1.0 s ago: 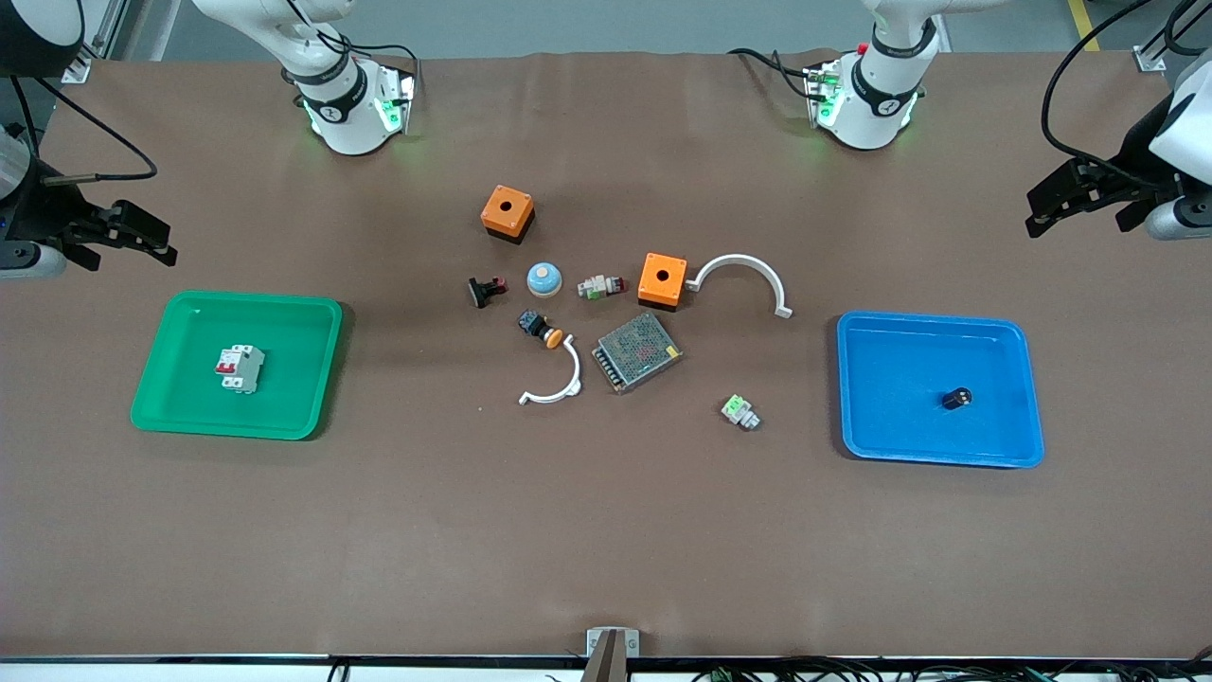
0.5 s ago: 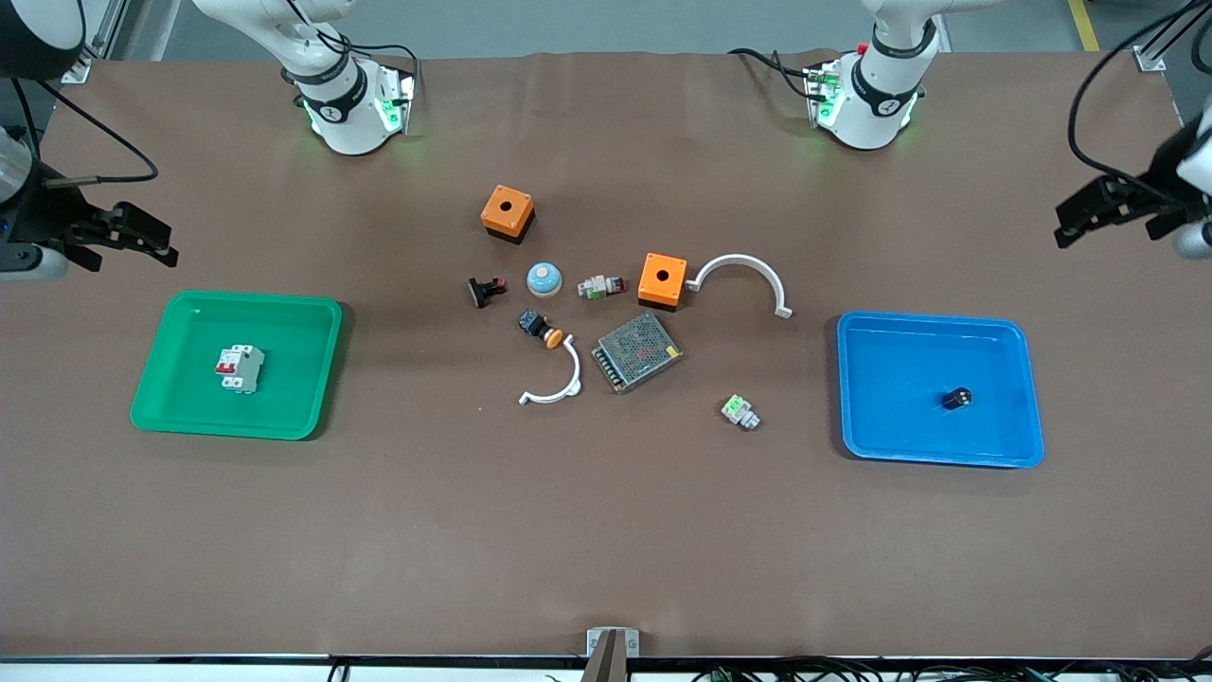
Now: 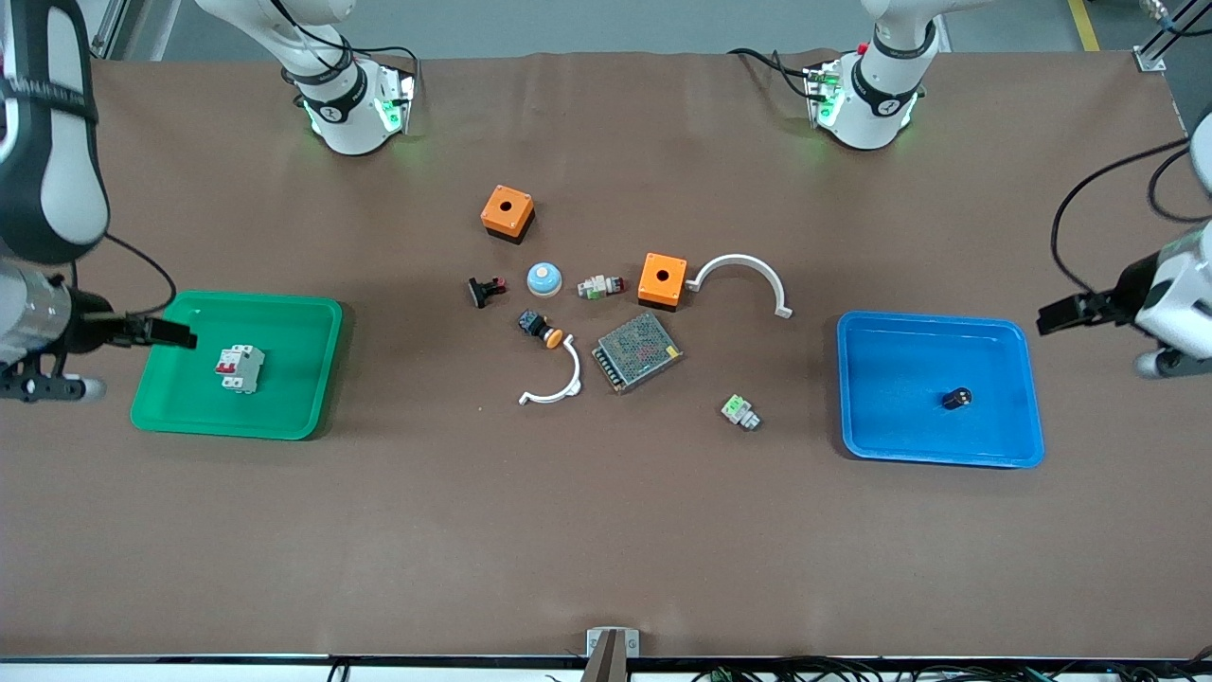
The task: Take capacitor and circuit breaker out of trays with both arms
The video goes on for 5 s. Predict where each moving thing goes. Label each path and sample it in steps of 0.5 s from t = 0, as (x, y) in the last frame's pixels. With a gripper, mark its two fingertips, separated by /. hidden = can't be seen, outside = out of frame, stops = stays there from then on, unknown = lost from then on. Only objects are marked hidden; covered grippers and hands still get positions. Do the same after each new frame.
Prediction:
white and red circuit breaker: (239, 368) (239, 368) (239, 368) (257, 368) (344, 367) (452, 364) (486, 365) (495, 366) stops
small black capacitor: (956, 398) (956, 398) (956, 398) (956, 398) (946, 396) (895, 385) (840, 370) (783, 354) (735, 340) (749, 346) (759, 345)
robot's left gripper: (1042, 329)/(1111, 320) (987, 382)/(1041, 373) (951, 397)/(994, 390) (945, 401)/(973, 396) (951, 407)/(968, 404) (907, 397)/(926, 393) (795, 368)/(812, 362) (749, 349)/(765, 342) (739, 340)/(754, 332) (749, 348)/(765, 340) (751, 376)/(790, 353)
robot's right gripper: (132, 341)/(192, 343) (179, 372)/(229, 378) (219, 367)/(262, 371) (239, 364)/(259, 365) (356, 358)/(377, 360) (462, 351)/(483, 353) (489, 362)/(509, 365) (497, 362)/(517, 366) (486, 365)/(524, 372) (413, 378)/(466, 385) (220, 367)/(282, 370)

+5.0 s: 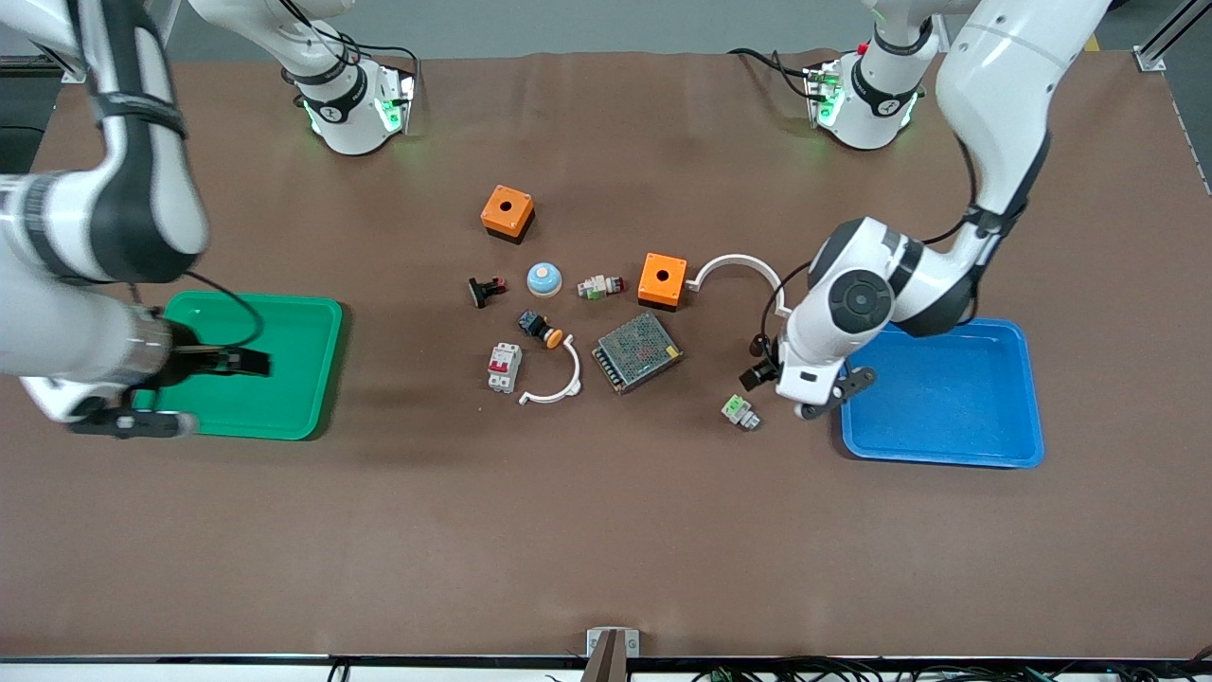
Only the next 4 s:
robot's left gripper: (753, 379)/(794, 355) (845, 426)/(897, 397) (1013, 391)/(1082, 371) (1058, 291)/(1143, 280) (1058, 230)/(1145, 225) (1043, 229)/(1128, 227) stops
robot's right gripper: (208, 367)/(271, 370) (125, 360)/(192, 365) (126, 339)/(193, 343) (94, 302)/(163, 304) (89, 274)/(159, 275) (94, 250)/(163, 251) stops

